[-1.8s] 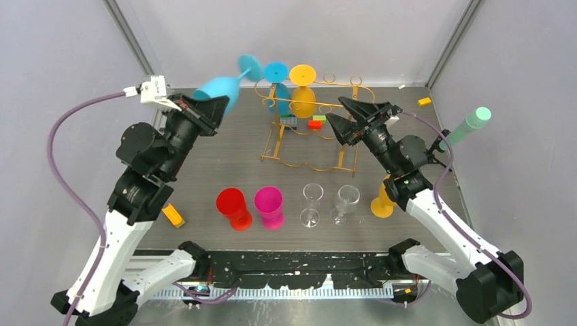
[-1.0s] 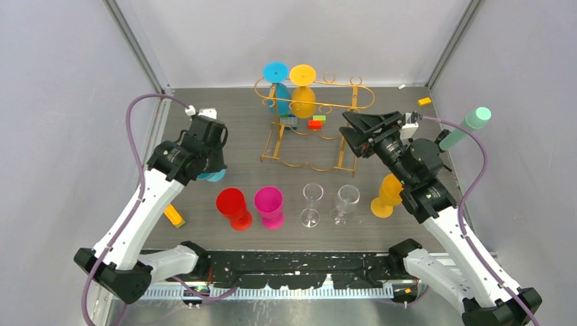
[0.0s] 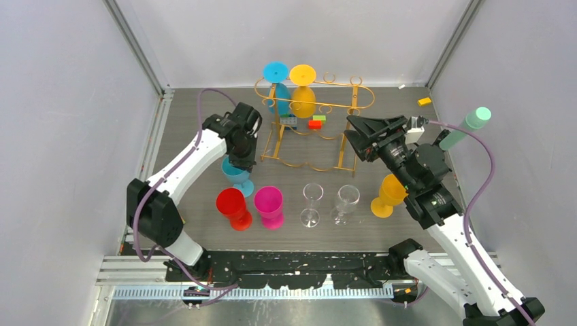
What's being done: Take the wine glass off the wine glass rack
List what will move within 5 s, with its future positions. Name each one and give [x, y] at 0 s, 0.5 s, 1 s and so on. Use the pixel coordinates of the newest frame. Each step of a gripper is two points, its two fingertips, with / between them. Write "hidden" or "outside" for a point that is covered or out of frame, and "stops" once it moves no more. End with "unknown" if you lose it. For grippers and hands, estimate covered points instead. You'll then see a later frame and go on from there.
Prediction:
yellow plastic wine glass: [303, 92] [303, 92] [303, 92] [303, 92] [303, 92] [303, 92] [303, 91] [304, 83] [307, 72] [312, 60] [319, 44]
robot's left gripper: [248, 170]/[250, 170] [235, 153]/[258, 154] [220, 139]/[249, 141] [222, 138]/[249, 143] [221, 139]/[248, 143] [220, 138]/[247, 143] [218, 138]/[245, 143] [218, 138]/[245, 143] [218, 138]/[245, 143] [219, 139]/[245, 143] [227, 137]/[251, 138]
robot's right gripper: [349, 117]/[346, 130] [344, 112]/[347, 126] [325, 79]/[331, 89] [313, 75]/[319, 84] [308, 78]/[312, 86] [306, 77]/[308, 82] [307, 78]/[307, 78] [309, 71]/[309, 71] [311, 62]/[311, 62] [313, 54]/[313, 54] [328, 35]/[328, 35]

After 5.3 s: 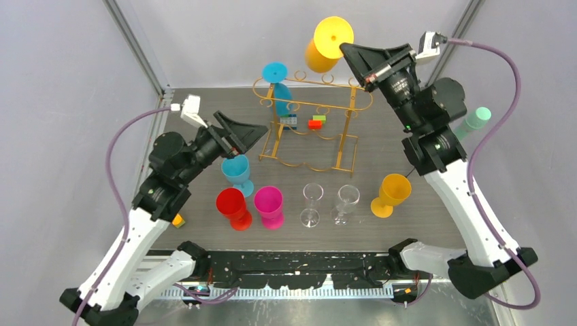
yellow plastic wine glass: [328, 44] [311, 83] [311, 89] [302, 92] [296, 97] [278, 123] [259, 150] [262, 164] [267, 170] [266, 175] [270, 174]
robot's left gripper: [252, 132]/[266, 126] [283, 115]/[282, 100] [286, 106]/[283, 92] [281, 95]/[280, 94] [276, 97]/[276, 97] [260, 107]/[261, 107] [255, 145]/[256, 145] [269, 155]/[270, 155] [282, 166]/[282, 167] [276, 174]/[277, 174] [278, 168]/[280, 169]
robot's right gripper: [342, 46]/[342, 46] [337, 78]/[337, 78] [345, 86]/[345, 86] [341, 85]/[341, 85] [340, 87]/[333, 95] [346, 100]/[343, 118] [370, 108]/[379, 123] [370, 114]/[381, 129] [370, 121]/[382, 136] stops

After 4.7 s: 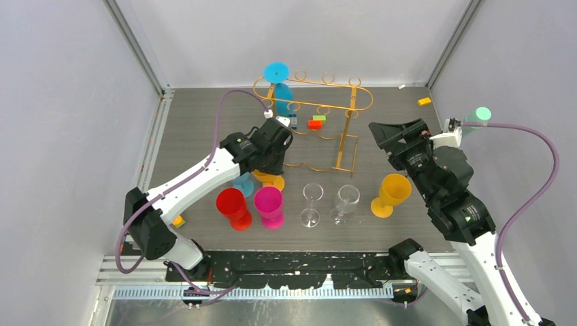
robot's left gripper: [277, 169]/[279, 170] [279, 169]/[281, 169] [277, 171]/[285, 173] [273, 155]/[295, 160] [251, 95]/[273, 91] [264, 80]/[272, 73] [265, 76]/[273, 67] [263, 80]/[273, 71] [266, 79]/[275, 71] [272, 72]/[273, 72] [273, 70]/[273, 70]

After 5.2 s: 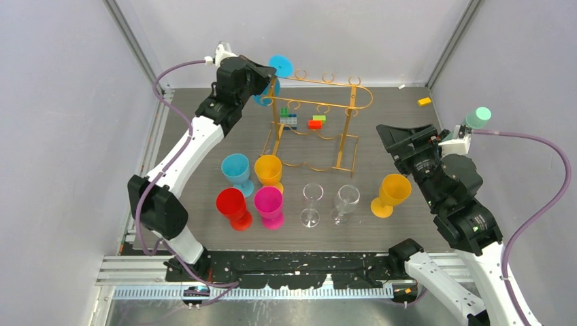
blue plastic wine glass: [270, 82] [273, 73] [256, 74] [240, 75] [234, 84] [258, 113] [260, 126] [262, 126] [271, 127] [282, 125] [306, 146]
robot's left gripper: [273, 69]/[273, 69] [273, 62]/[273, 61] [265, 50]/[265, 49] [225, 37]/[226, 36] [225, 88]/[225, 88] [238, 110]/[237, 110] [226, 120]/[226, 120] [224, 121]/[223, 121] [220, 121]/[219, 120] [207, 136]/[188, 126] [193, 142]/[203, 130]
robot's right gripper: [378, 126]/[387, 140] [378, 126]/[388, 141] [379, 125]/[390, 143] [382, 127]/[391, 144] [351, 122]/[359, 136] [317, 124]/[317, 136] [292, 132]/[290, 141] [300, 133]/[288, 134] [292, 130]/[292, 130] [291, 128]/[291, 128] [308, 149]/[308, 149]

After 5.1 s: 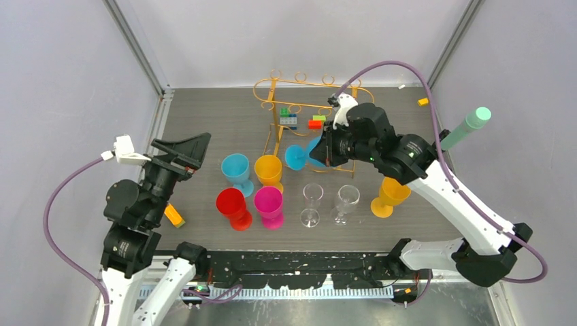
blue plastic wine glass: [314, 154] [316, 159] [304, 163] [303, 163] [303, 166] [302, 168] [302, 171] stops
robot's left gripper: [195, 143]/[208, 132] [198, 146]/[216, 136] [196, 149]/[215, 140] [196, 150]/[215, 140] [196, 150]/[214, 141] [196, 150]/[214, 141] [196, 151]/[214, 141] [195, 151]/[214, 142] [195, 151]/[214, 142] [195, 153]/[215, 144] [192, 156]/[216, 147]
robot's right gripper: [312, 154]/[312, 154] [306, 160]/[306, 160] [298, 170]/[298, 170] [295, 169]/[295, 169] [294, 169]/[294, 169] [292, 171]/[293, 171] [294, 175]/[294, 175] [294, 179]/[294, 179] [295, 179]/[297, 177] [290, 175]/[299, 168] [299, 150]/[315, 141]

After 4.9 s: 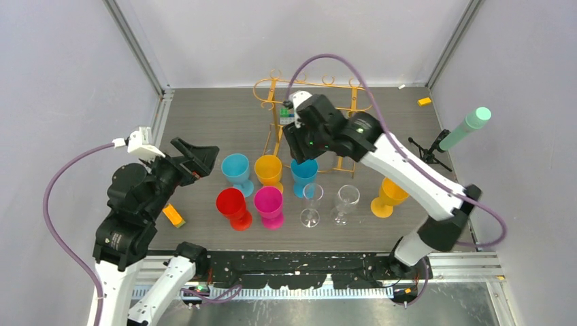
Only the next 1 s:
robot's left gripper: [194, 155]/[217, 146] [173, 167]/[201, 157] [148, 167]/[180, 158]
robot's right gripper: [293, 155]/[307, 147] [387, 130]/[423, 126] [483, 138]/[513, 147]

